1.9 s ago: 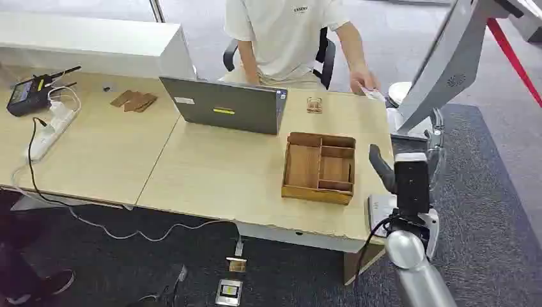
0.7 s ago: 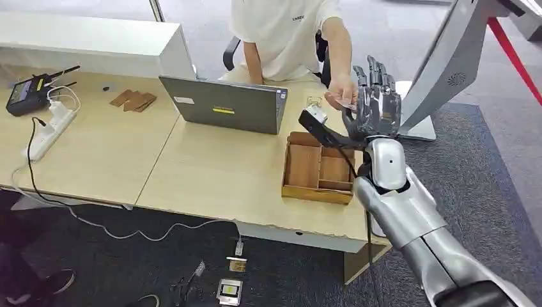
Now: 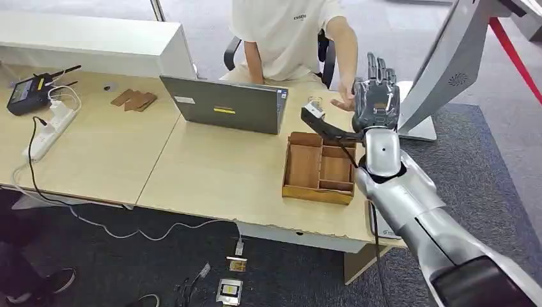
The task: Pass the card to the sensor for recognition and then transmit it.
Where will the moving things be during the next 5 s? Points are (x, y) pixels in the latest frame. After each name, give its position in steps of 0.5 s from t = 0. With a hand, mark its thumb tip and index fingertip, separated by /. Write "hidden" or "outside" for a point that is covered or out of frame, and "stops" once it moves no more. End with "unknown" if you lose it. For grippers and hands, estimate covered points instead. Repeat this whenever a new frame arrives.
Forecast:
white ID card: hidden hidden (402, 138) hidden hidden hidden hidden hidden (376, 146) hidden hidden
robot hand: (356, 85)/(370, 53) (372, 95)/(391, 69) (402, 129)/(419, 106) (394, 149)/(409, 127) (399, 169)/(414, 147) (395, 181)/(410, 159) (388, 187)/(401, 166) (379, 163)/(395, 137) (370, 138)/(389, 109) (347, 119)/(360, 92) (348, 108)/(359, 84)
human hand on the right: (332, 102)/(348, 109) (326, 88)/(341, 93) (278, 72)/(278, 80) (286, 84)/(288, 91) (285, 84)/(287, 91) (285, 84)/(287, 91) (292, 85)/(292, 92) (328, 88)/(318, 97) (365, 92)/(343, 102) (352, 96)/(327, 122) (354, 106)/(332, 130)

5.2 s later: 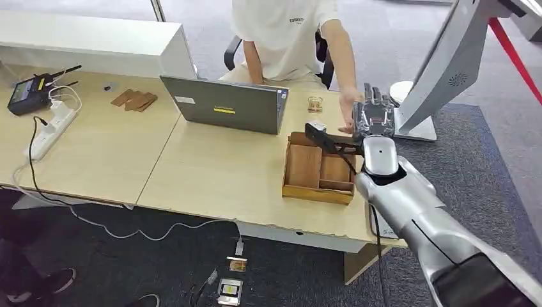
robot hand: (355, 105)/(367, 84) (359, 127)/(362, 88) (333, 131)/(355, 81) (336, 188)/(357, 136) (333, 198)/(348, 148) (331, 208)/(339, 160) (331, 211)/(337, 165) (333, 210)/(339, 165) stops
human hand on the right: (359, 111)/(339, 129) (364, 99)/(346, 103) (351, 99)/(358, 101) (330, 87)/(339, 92) (330, 88)/(341, 93) stops

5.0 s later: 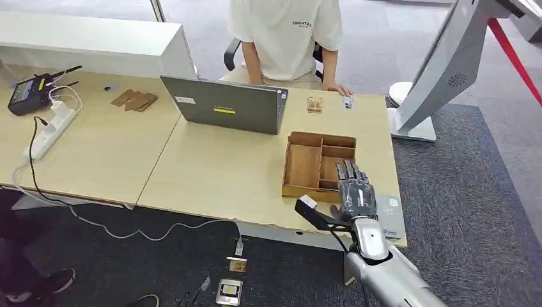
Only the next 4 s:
wooden organizer tray: (319, 168) (320, 170) (322, 176) stops
brown card: hidden (333, 187) (334, 187) (341, 175) (351, 153) (347, 118) (346, 91) (351, 97) (340, 88)
robot hand: (333, 207)/(338, 164) (334, 190)/(342, 162) (336, 180)/(347, 158) (345, 161)/(359, 135) (357, 131)/(376, 101) (352, 97)/(369, 65) (349, 72)/(366, 39) (355, 84)/(372, 50) (351, 100)/(368, 47)
human hand on the right: (329, 89)/(343, 95) (329, 89)/(343, 95) (329, 89)/(343, 95) (330, 85)/(342, 89) (331, 79)/(340, 79) (335, 84)/(343, 85) (340, 88)/(348, 91) (347, 90)/(356, 92) (341, 86)/(348, 89)

